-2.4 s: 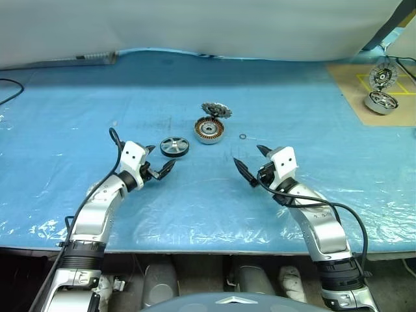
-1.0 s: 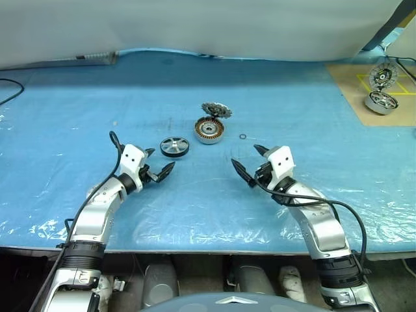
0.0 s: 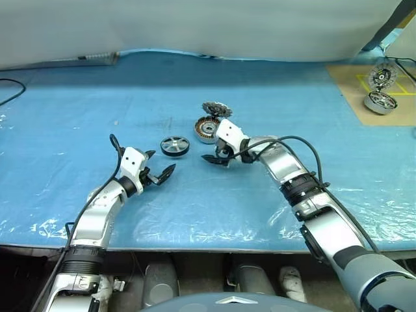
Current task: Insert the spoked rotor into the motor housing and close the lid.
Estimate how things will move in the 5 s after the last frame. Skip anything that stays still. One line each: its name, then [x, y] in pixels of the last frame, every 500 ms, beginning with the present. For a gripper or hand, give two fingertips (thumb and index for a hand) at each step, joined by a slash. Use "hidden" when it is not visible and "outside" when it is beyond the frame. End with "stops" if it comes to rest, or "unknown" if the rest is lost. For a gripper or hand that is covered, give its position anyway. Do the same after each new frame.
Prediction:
motor housing with copper coils: [209, 130] [209, 132] [210, 134] [210, 140] [213, 156] [216, 162] stops
round grey motor lid: [216, 110] [218, 113] [221, 118] [222, 126] [222, 139] [222, 141] stops
small ring washer: hidden hidden hidden hidden [242, 136] [242, 136] [242, 136] [241, 136] [239, 135] [236, 136] [236, 143]
assembled motor with attached lid: [382, 90] [382, 90] [382, 90] [382, 90] [382, 90] [382, 90] [382, 90] [379, 89] [376, 87] [373, 86] [376, 88]
right gripper: [215, 135]/[201, 156] [213, 133]/[202, 152] [213, 133]/[205, 150] [215, 139]/[209, 154] [222, 155]/[214, 171] [222, 166]/[220, 178] [229, 158]/[229, 172] [243, 147]/[239, 159] [245, 140]/[237, 148] [237, 135]/[232, 143] [236, 141]/[234, 145]

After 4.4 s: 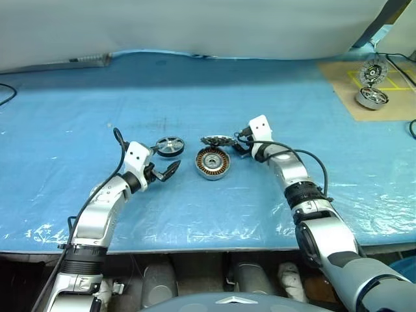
small ring washer: [237, 135] [235, 138] [243, 163] [221, 165] [213, 162] [212, 162] [214, 161] stops
assembled motor with attached lid: [372, 86] [376, 88] [377, 88] [380, 89] stops
left gripper: [160, 147]/[181, 161] [160, 149]/[180, 162] [164, 154]/[184, 169] [172, 163]/[190, 182] [179, 170]/[195, 192] stops
right gripper: [238, 135]/[231, 144] [234, 136]/[233, 140] [245, 160]/[241, 166] [223, 162]/[220, 169] [213, 160]/[212, 164] [213, 160]/[211, 163] [214, 154]/[209, 163] [217, 156]/[214, 161] stops

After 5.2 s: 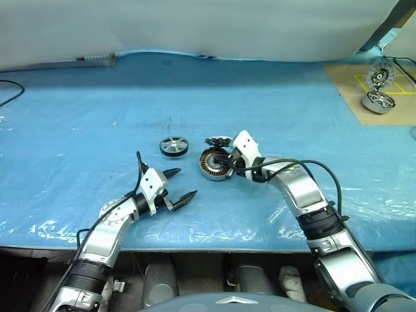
left gripper: [181, 170]/[198, 190] [181, 170]/[198, 190] [175, 158]/[191, 177] [168, 144]/[183, 161] [162, 133]/[177, 148] [167, 135]/[179, 146] [172, 136]/[182, 146] [173, 140]/[181, 150] [174, 140]/[183, 148] [172, 140]/[181, 146] [176, 151]/[179, 153]
right gripper: [216, 157]/[214, 159] [216, 162]/[214, 164] [215, 164]/[214, 167] [216, 167]/[215, 169] stops

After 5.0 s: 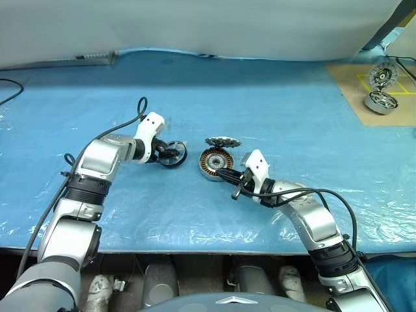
spoked rotor: [172, 154] [173, 154] [172, 153] [161, 144] [178, 152] [192, 157] [205, 158] [217, 160] [216, 159] stops
left gripper: [176, 151]/[179, 153] [178, 150]/[181, 153] [177, 148]/[179, 151] [164, 138]/[166, 142] [179, 146]/[182, 151] [194, 151]/[196, 157] [208, 152]/[209, 159] [222, 154]/[222, 162] [221, 153]/[220, 161] [219, 153]/[218, 160] [217, 152]/[216, 159]
right gripper: [216, 170]/[215, 172] [215, 170]/[214, 172] [216, 170]/[214, 172] [217, 164]/[216, 166] [231, 165]/[229, 168] [234, 170]/[233, 173] [235, 172]/[234, 175] stops

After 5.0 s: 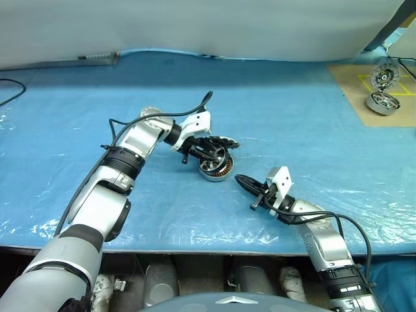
round grey motor lid: [222, 142] [223, 138] [225, 141] [225, 144] [225, 144] [225, 144] [223, 144] [222, 144] [221, 143] [219, 143] [209, 161]
assembled motor with attached lid: [385, 91] [385, 91] [385, 91] [385, 91] [385, 91] [385, 91] [383, 89] [394, 100] hidden hidden hidden
left gripper: [217, 152]/[216, 159] [217, 145]/[214, 168] [218, 148]/[214, 167] [220, 157]/[218, 162] [213, 158]/[212, 162] [218, 161]/[217, 164] [216, 150]/[215, 154] [196, 160]/[196, 163] [193, 171]/[194, 173] [190, 175]/[191, 177] [190, 177]/[192, 179]
right gripper: [235, 175]/[234, 177] [236, 175]/[235, 177] [236, 175]/[235, 177] [236, 174]/[235, 177] [237, 174]/[235, 177] [237, 175]/[236, 178] [238, 175]/[236, 178] [241, 171]/[239, 173] [245, 146]/[244, 148] [223, 130]/[222, 133] [205, 153]/[204, 156]
hand on the left: outside outside outside outside outside [408, 272]/[410, 266] [397, 275]/[392, 272] [392, 270]/[393, 263] [396, 269]/[389, 268] [395, 265]/[388, 263] [393, 264]/[386, 265]
hand on the right: outside outside outside outside outside outside [379, 111]/[377, 89] [406, 118]/[395, 102] outside outside outside

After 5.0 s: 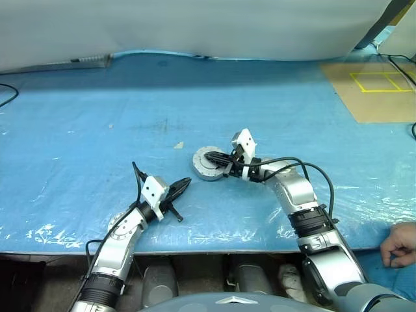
round grey motor lid: [209, 161] [211, 161] [209, 160] [221, 137] [222, 134] [222, 135] [219, 141] [214, 152] [209, 161] stops
right gripper: [205, 153]/[204, 156] [220, 150]/[219, 152] [246, 151]/[231, 168] [246, 156]/[230, 174] [249, 158]/[233, 173] [252, 137]/[248, 142] [238, 134]/[237, 136] [220, 145]/[219, 148] [203, 157]/[203, 159] [214, 147]/[208, 152] [222, 146]/[206, 162]
hand on the left: [393, 264]/[386, 265] [385, 234]/[374, 235] outside outside outside outside outside outside outside outside outside
hand on the right: outside outside [216, 181]/[196, 153] [228, 133]/[229, 135] [331, 158]/[341, 173] outside outside outside outside outside outside

